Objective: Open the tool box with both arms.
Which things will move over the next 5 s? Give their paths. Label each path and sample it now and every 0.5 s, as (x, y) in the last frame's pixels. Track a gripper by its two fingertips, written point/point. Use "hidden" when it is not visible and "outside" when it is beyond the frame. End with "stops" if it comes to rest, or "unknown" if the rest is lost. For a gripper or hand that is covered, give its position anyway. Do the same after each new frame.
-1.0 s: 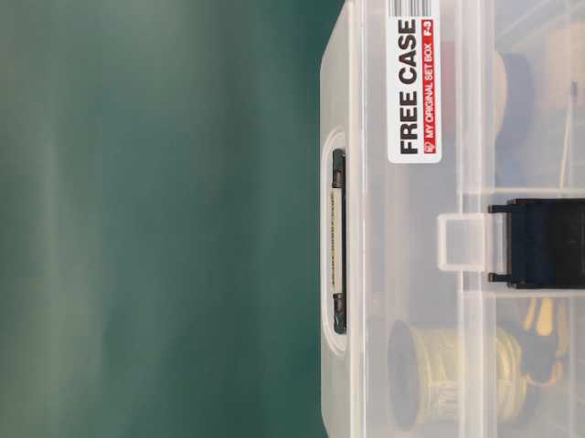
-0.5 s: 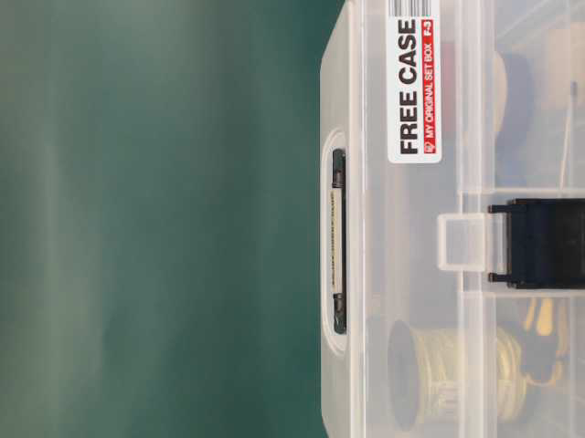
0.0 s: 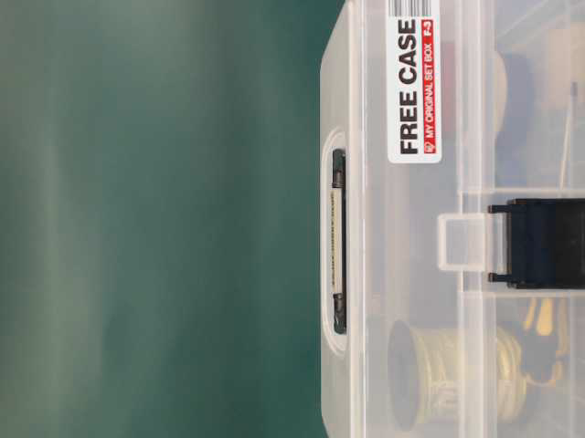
clear plastic toolbox lid: (395, 230) (395, 230) (394, 231) (387, 232) (358, 233) (328, 235) (291, 239) (282, 242) (287, 245) (292, 245) (296, 244)
left gripper: outside outside outside outside outside (292, 3)/(302, 2) (256, 23)/(273, 19) (232, 40)/(245, 38) (232, 54)/(243, 53) (244, 66)/(254, 64) (252, 69)/(262, 67)

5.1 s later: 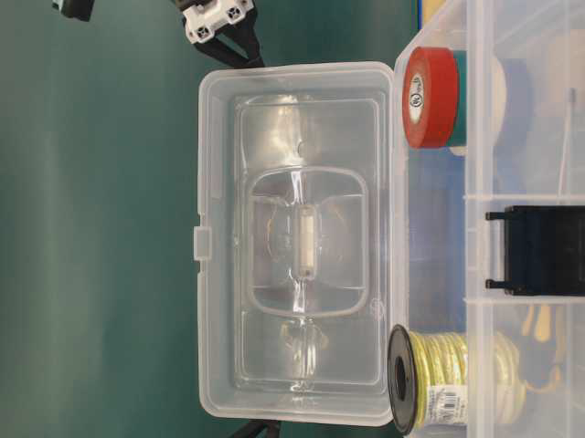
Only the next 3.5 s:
clear plastic toolbox lid: (296, 244) (316, 243) stops
left gripper: (253, 69)/(263, 67) (274, 38)/(281, 34) (276, 27)/(283, 22) (289, 25)/(297, 19) (309, 18)/(318, 12) outside outside outside

